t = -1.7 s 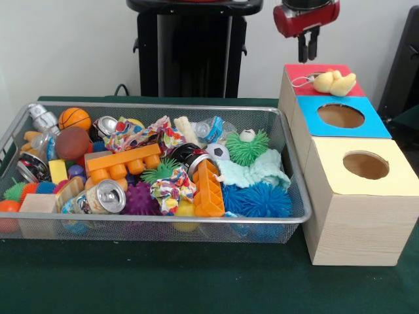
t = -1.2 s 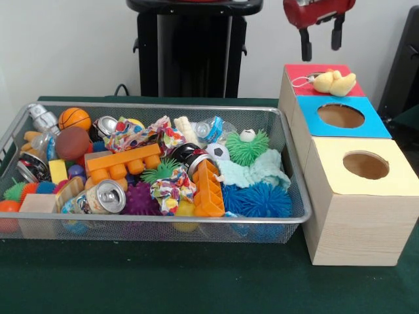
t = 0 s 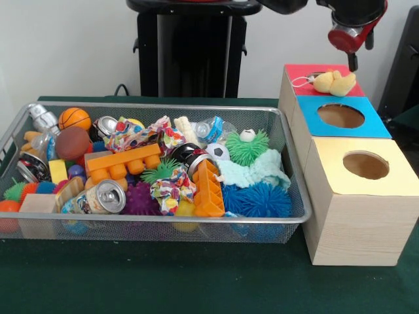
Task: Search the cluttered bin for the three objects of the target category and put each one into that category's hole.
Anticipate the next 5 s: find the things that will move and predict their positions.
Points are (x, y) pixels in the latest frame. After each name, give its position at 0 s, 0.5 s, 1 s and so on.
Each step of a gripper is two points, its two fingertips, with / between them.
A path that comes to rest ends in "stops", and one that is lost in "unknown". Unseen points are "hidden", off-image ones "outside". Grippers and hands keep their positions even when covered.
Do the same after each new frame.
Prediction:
robot gripper: (354, 71)/(369, 49) (349, 73)/(364, 52) (347, 69)/(361, 46) (339, 63)/(353, 40) (327, 64)/(342, 42) (319, 71)/(333, 50) (317, 79)/(330, 58) (319, 88)/(331, 67) (321, 91)/(333, 70) (316, 92)/(330, 71) (320, 90)/(331, 72)

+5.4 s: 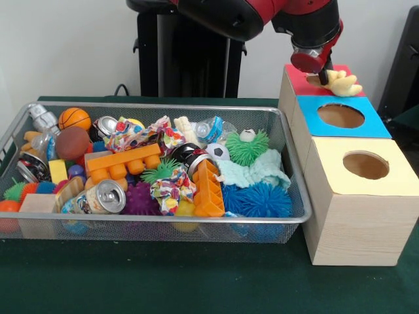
yellow plush duck: (340, 83) (339, 76) (328, 61) (318, 58) (310, 63) (306, 67) (308, 68) (317, 70) (334, 78) (327, 82) hidden
robot gripper: (325, 84)/(330, 75) (324, 76)/(329, 66) (314, 60)/(319, 51) (304, 56)/(310, 48) (296, 60)/(303, 52) (292, 64)/(297, 56) (294, 65)/(300, 57) (304, 67)/(310, 60) (324, 79)/(329, 71) (320, 92)/(325, 83) (321, 100)/(325, 91)

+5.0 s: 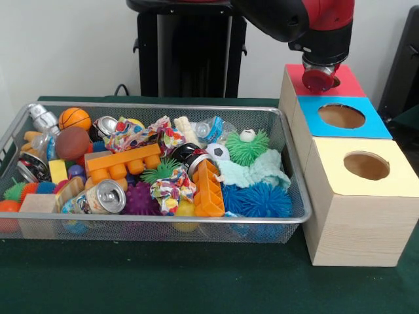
yellow plush duck: hidden hidden hidden (327, 88) (326, 84) (326, 83) stops
robot gripper: (321, 100)/(325, 91) (321, 100)/(325, 91) (320, 100)/(326, 91) (322, 97)/(328, 89) (323, 90)/(329, 81) (322, 88)/(330, 77) (321, 86)/(334, 70) stops

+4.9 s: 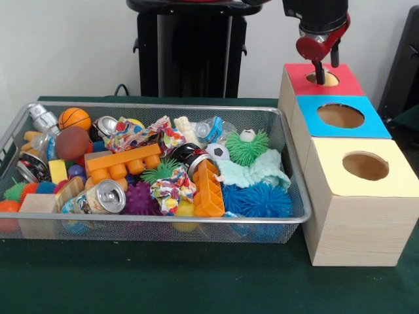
robot gripper: (321, 84)/(335, 67) (321, 84)/(333, 68) (321, 84)/(332, 68) (320, 83)/(331, 68) (313, 83)/(326, 67) (295, 79)/(312, 63) (284, 76)/(303, 60) (268, 74)/(291, 60) (227, 79)/(253, 67) (171, 91)/(199, 78) (162, 101)/(189, 89)

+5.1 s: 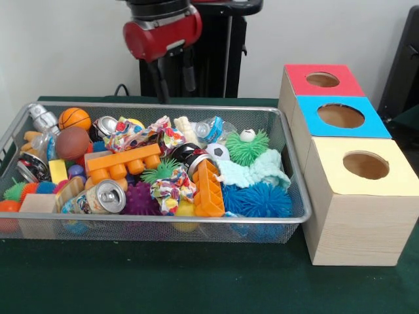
robot gripper: (164, 103)/(191, 91) (180, 112)/(208, 97) (130, 110)/(156, 94) (77, 113)/(100, 97) (47, 125)/(68, 108) (38, 142)/(58, 124) (24, 150)/(49, 131) (2, 146)/(21, 126) (8, 150)/(20, 128) (16, 155)/(22, 131) (22, 152)/(23, 127)

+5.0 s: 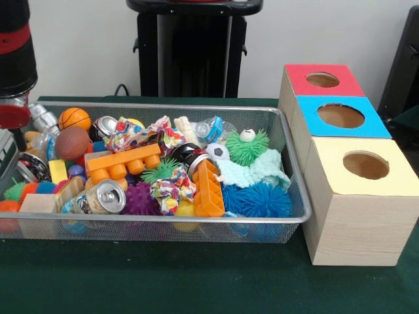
robot gripper: (22, 151)/(24, 127) (22, 145)/(24, 121) (18, 141)/(20, 117) (23, 143)/(26, 118) (47, 153)/(51, 127) (41, 154)/(46, 128) (21, 147)/(27, 121) (3, 137)/(10, 111) (1, 131)/(6, 106) (4, 133)/(13, 107) (11, 144)/(20, 118)

